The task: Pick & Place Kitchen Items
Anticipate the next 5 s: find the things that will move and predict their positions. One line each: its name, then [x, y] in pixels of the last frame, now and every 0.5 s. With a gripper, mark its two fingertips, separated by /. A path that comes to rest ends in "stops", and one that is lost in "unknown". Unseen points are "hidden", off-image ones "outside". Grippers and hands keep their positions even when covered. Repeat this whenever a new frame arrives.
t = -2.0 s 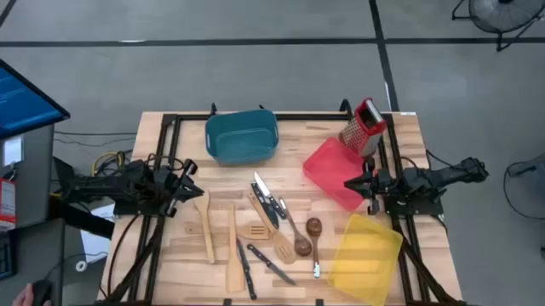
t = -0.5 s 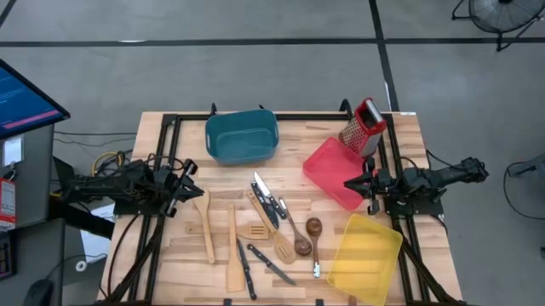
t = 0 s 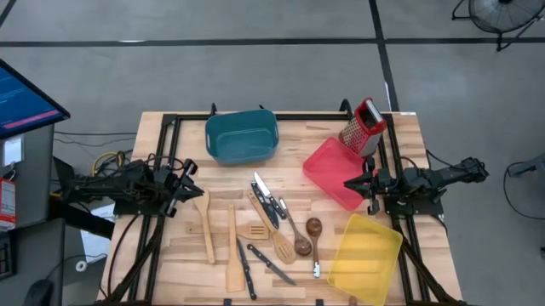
robot's left gripper: [204, 193]/[204, 194] [204, 193]/[204, 194] [204, 193]/[204, 194] [204, 193]/[204, 194] [204, 193]/[204, 194] [204, 193]/[204, 194] [204, 193]/[204, 194] [204, 185]/[203, 185] [193, 166]/[193, 166] [236, 178]/[236, 178] [228, 185]/[228, 185]
robot's right gripper: [344, 184]/[344, 182] [344, 184]/[344, 182] [344, 184]/[344, 182] [344, 184]/[344, 182] [344, 184]/[344, 182] [345, 182]/[345, 179] [357, 172]/[356, 170] [356, 167]/[356, 165] [361, 151]/[361, 148] [342, 146]/[343, 143] [340, 160]/[341, 158]

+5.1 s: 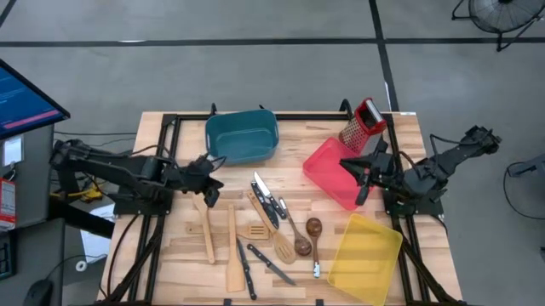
wooden fork: [204, 221] [204, 221] [204, 221] [204, 221] [204, 221] [204, 221] [201, 221] [205, 218] [210, 214] [209, 211] [202, 211]
robot's left gripper: [222, 185]/[222, 185] [220, 185]/[220, 185] [203, 197]/[208, 200] [192, 212]/[204, 216] [198, 213]/[211, 215] [197, 215]/[208, 217] [200, 215]/[204, 216] [206, 213]/[210, 214] [215, 212]/[217, 213] [214, 214]/[212, 218] [195, 221]/[191, 225]
robot's right gripper: [340, 163]/[341, 160] [336, 169]/[337, 166] [325, 168]/[327, 166] [324, 168]/[325, 166] [324, 169]/[325, 166] [324, 170]/[325, 167] [324, 170]/[325, 167] [324, 170]/[325, 167] [324, 169]/[325, 166] [323, 162]/[325, 159] [324, 155]/[326, 153]

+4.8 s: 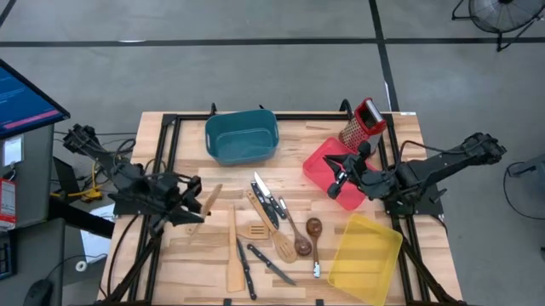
wooden fork: [205, 212] [196, 210] [203, 171] [215, 130] [224, 111] [231, 111] [236, 122] [238, 125] [240, 129] [241, 132] [241, 133]
robot's left gripper: [205, 218]/[202, 222] [193, 222]/[188, 226] [214, 174]/[213, 179] [215, 118]/[218, 121] [225, 109]/[228, 112] [230, 114]/[231, 118] [232, 121]/[234, 124] [236, 127]/[237, 130] [238, 130]/[239, 133] stops

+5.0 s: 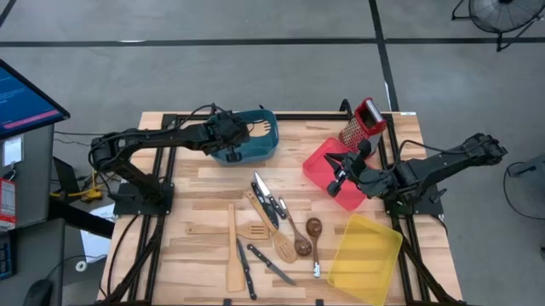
flat wooden spatula: [234, 251] [234, 251] [234, 251] [234, 251] [234, 251] [234, 251] [234, 251] [225, 250] [213, 249] [208, 249] [211, 241]
robot's left gripper: [238, 131]/[239, 135] [238, 130]/[240, 137] [241, 128]/[244, 137] [230, 167]/[235, 177] [225, 194]/[233, 200] [224, 203]/[232, 208] [226, 207]/[235, 211] [227, 209]/[236, 214] [230, 211]/[233, 212] [231, 211]/[234, 212] [237, 201]/[238, 202]

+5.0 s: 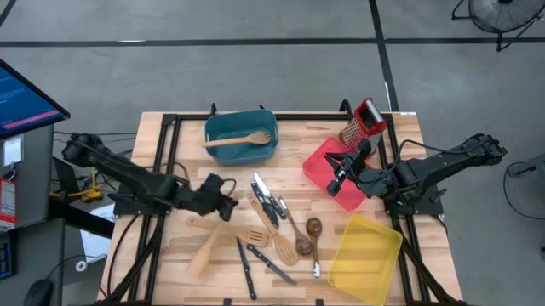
flat wooden spatula: [211, 241] [215, 221] [227, 210] [239, 199] [250, 190] [255, 190] [260, 190] [265, 189] [268, 188] [275, 191] [276, 190]
robot's left gripper: [237, 201]/[238, 202] [226, 184]/[225, 187] [190, 198]/[186, 202] [212, 183]/[210, 188] [249, 166]/[248, 170] [255, 164]/[254, 168] [259, 166]/[259, 170] [263, 163]/[262, 167] [268, 166]/[267, 170] [274, 169]/[273, 173] [274, 171]/[273, 175]
robot's right gripper: [324, 155]/[326, 153] [324, 155]/[326, 153] [324, 155]/[326, 153] [319, 157]/[323, 152] [288, 172]/[296, 156] [274, 179]/[279, 161] [268, 185]/[272, 167] [268, 187]/[272, 168] [268, 190]/[271, 172] [269, 191]/[272, 175] [270, 187]/[271, 181]

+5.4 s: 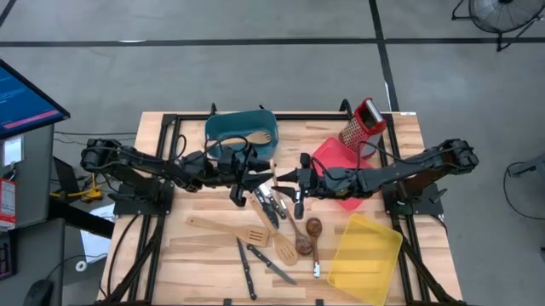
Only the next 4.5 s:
flat wooden spatula: [277, 190] [306, 175] [330, 210] [352, 240] [358, 247] [358, 247] [358, 247] [359, 247] stops
robot's left gripper: [275, 168]/[273, 176] [277, 168]/[275, 180] [277, 169]/[275, 181] [277, 169]/[275, 181] [277, 169]/[275, 181] [277, 169]/[275, 181] [277, 167]/[275, 179] [281, 172]/[280, 183] [276, 187]/[276, 199] [266, 195]/[264, 207]
robot's right gripper: [272, 184]/[273, 178] [303, 170]/[306, 164] [330, 206]/[333, 202] [345, 231]/[349, 228] [352, 238]/[357, 235] [352, 238]/[358, 234] [352, 238]/[358, 234] [350, 238]/[360, 232] [346, 231]/[356, 222] [345, 227]/[354, 219]

